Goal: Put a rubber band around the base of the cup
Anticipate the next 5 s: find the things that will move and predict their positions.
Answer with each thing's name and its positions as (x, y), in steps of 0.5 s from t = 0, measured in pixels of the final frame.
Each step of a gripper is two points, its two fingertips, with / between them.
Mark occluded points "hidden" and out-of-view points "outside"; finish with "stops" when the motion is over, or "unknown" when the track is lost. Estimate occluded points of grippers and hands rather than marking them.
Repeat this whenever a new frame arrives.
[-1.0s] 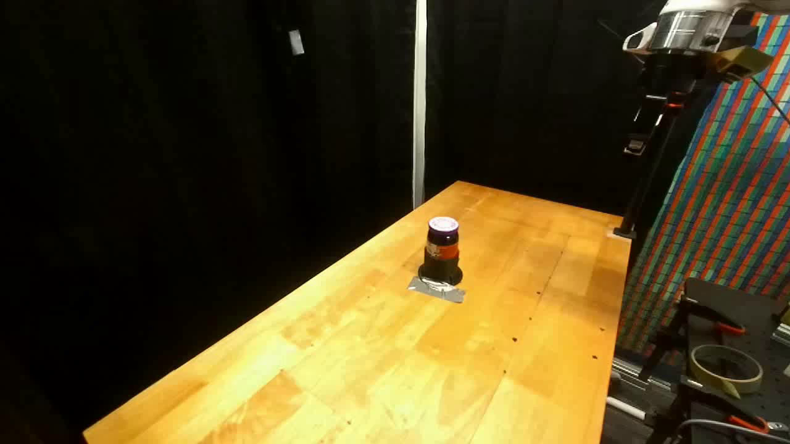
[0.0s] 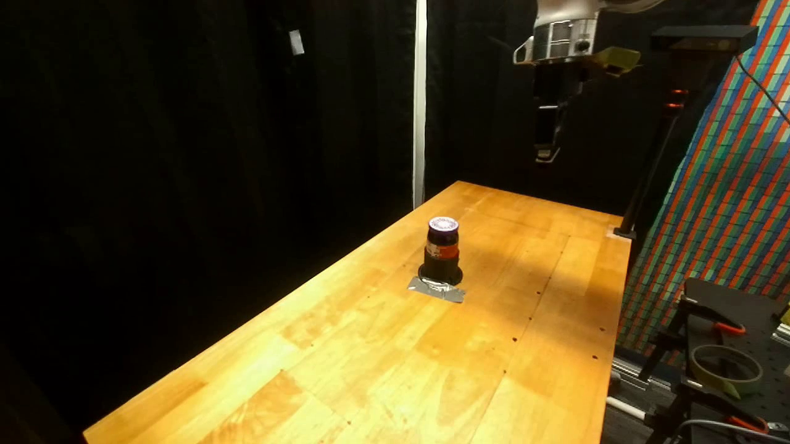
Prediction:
purple rubber band: (547, 158) (481, 184) (454, 201) (445, 214) (437, 227) (439, 228) (442, 230) (445, 232) (451, 236) stops
gripper: (553, 159)/(546, 169) (484, 177)/(470, 189) (448, 206)/(432, 218) (439, 216)/(423, 228) (448, 226)/(433, 239) (454, 225)/(438, 236) (456, 229)/(439, 238) (459, 235)/(442, 248) (469, 236)/(453, 253) (471, 240)/(456, 254) (471, 247)/(466, 252)

